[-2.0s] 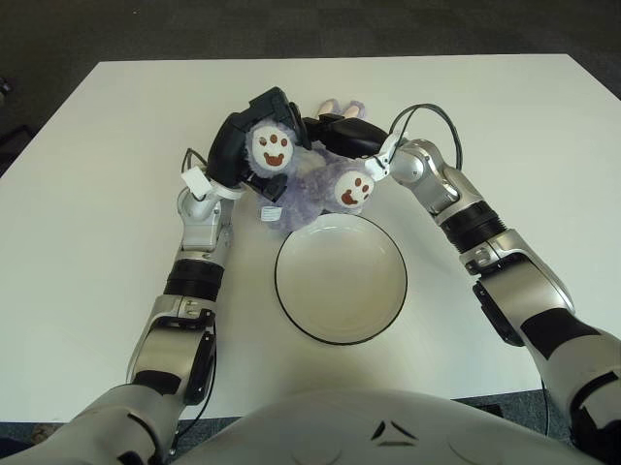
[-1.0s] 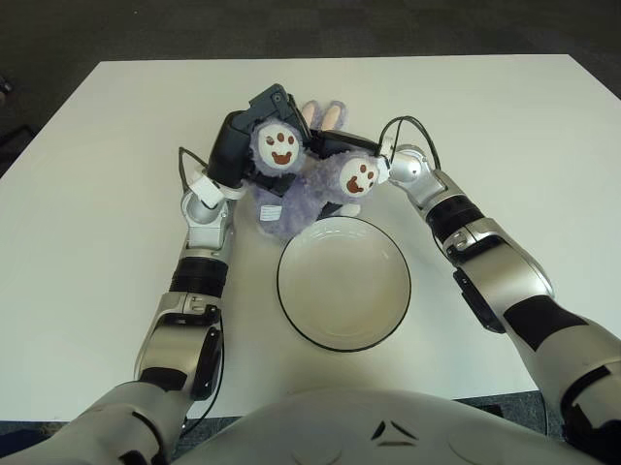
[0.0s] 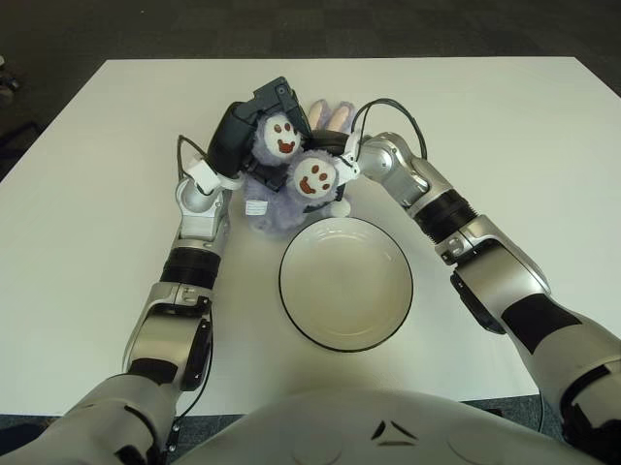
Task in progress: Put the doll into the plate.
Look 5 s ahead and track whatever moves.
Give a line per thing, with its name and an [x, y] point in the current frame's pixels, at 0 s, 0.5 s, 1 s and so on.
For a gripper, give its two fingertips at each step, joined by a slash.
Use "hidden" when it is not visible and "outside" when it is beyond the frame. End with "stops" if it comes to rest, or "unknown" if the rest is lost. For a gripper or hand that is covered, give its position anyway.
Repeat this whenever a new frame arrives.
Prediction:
purple plush rabbit doll: [299, 169] [302, 170] [305, 169] [310, 162] [310, 155] [310, 152] [313, 143] [317, 136] [321, 127] [326, 119] [331, 115]
left gripper: [288, 168]/[310, 138] [294, 171]/[316, 143] [295, 170]/[317, 139] [300, 164]/[314, 127] [301, 155]/[306, 113] [282, 137]/[289, 89] [249, 126]/[258, 57] [235, 118]/[231, 49] [220, 113]/[206, 42] [209, 112]/[193, 46] [205, 109]/[195, 63]
right gripper: [310, 206]/[281, 147] [310, 196]/[278, 147] [306, 190]/[278, 144] [305, 186]/[278, 141] [310, 172]/[280, 130] [312, 169]/[283, 126] [318, 160]/[293, 118] [324, 153]/[300, 111] [329, 144]/[306, 102] [334, 137]/[311, 95] [340, 134]/[316, 91]

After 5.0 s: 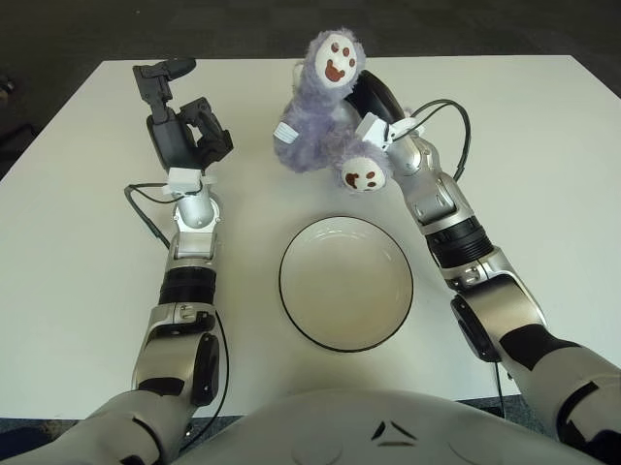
purple plush rabbit doll: [331, 115] [345, 133] [355, 150] [361, 165] [366, 181] [369, 195] [371, 204] [373, 212] [372, 216] stops
left gripper: [205, 109]/[195, 63] [217, 114]/[209, 82] [226, 118]/[219, 96] [231, 119]/[221, 100] [235, 120]/[225, 101] [238, 119]/[227, 100] [240, 119]/[229, 99] stops
right gripper: [340, 134]/[316, 91] [350, 151]/[324, 107] [359, 167]/[328, 121] [365, 182]/[330, 133] [369, 196]/[331, 145] [371, 208]/[330, 156] [372, 217]/[330, 164] [374, 224]/[330, 171] [374, 229]/[329, 176] stops

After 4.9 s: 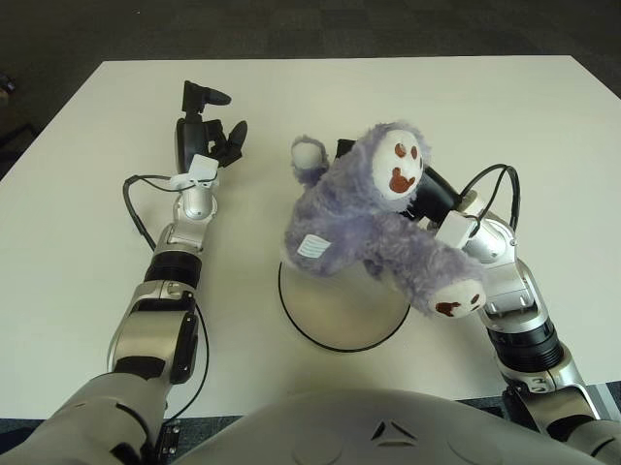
purple plush rabbit doll: [369, 219] [366, 214] [363, 212] [359, 218] [346, 241] [340, 252] stops
right gripper: [375, 232]/[328, 179] [374, 232]/[327, 177] [372, 235]/[325, 176] [371, 241]/[323, 178] [373, 251]/[319, 177] [379, 252]/[319, 166] [386, 242]/[330, 148] [391, 210]/[360, 118] [389, 165]/[391, 83] [393, 145]/[398, 98] [402, 130]/[407, 105]

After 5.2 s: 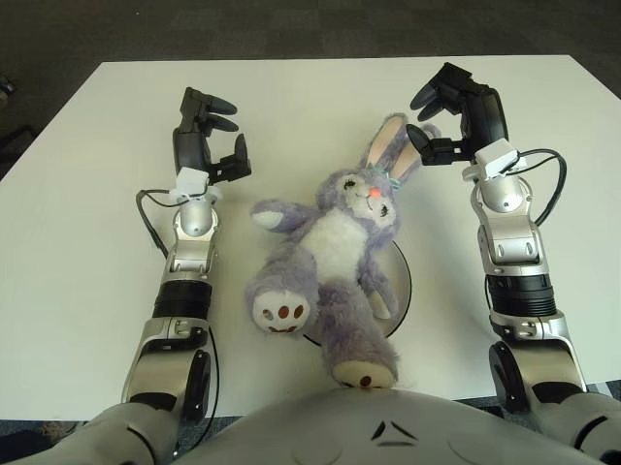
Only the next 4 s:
left gripper: [242, 134]/[237, 110] [241, 135]/[236, 112] [238, 136]/[234, 113] [237, 138]/[233, 115] [237, 146]/[236, 125] [237, 158]/[238, 139] [233, 167]/[233, 149] [232, 171]/[232, 152] [234, 173]/[234, 154]
right gripper: [407, 126]/[410, 107] [405, 122]/[407, 109] [412, 123]/[413, 115] [417, 127]/[417, 120] [412, 138]/[410, 131] [411, 153]/[410, 145] [415, 162]/[416, 152] [422, 170]/[423, 160] [425, 176]/[426, 168]

